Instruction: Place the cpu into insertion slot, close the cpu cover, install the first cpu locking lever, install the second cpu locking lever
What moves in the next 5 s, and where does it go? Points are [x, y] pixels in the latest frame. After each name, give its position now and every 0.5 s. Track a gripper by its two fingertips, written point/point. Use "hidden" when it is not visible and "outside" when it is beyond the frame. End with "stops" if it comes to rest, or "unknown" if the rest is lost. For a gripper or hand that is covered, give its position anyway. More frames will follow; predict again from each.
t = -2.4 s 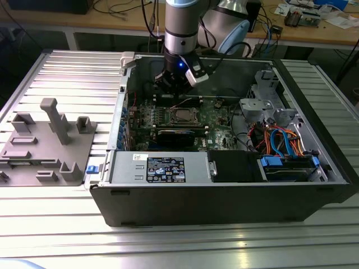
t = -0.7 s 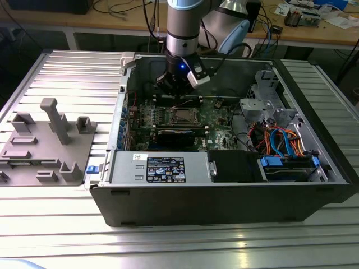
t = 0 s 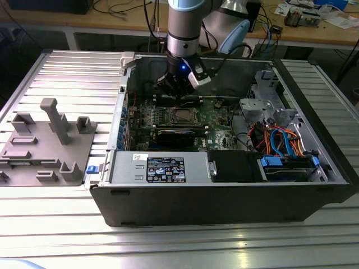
gripper: [177, 104]/[177, 104] [178, 104]/[178, 104] [179, 105]/[179, 105] [181, 105]/[181, 105] [183, 105]/[182, 105] stops

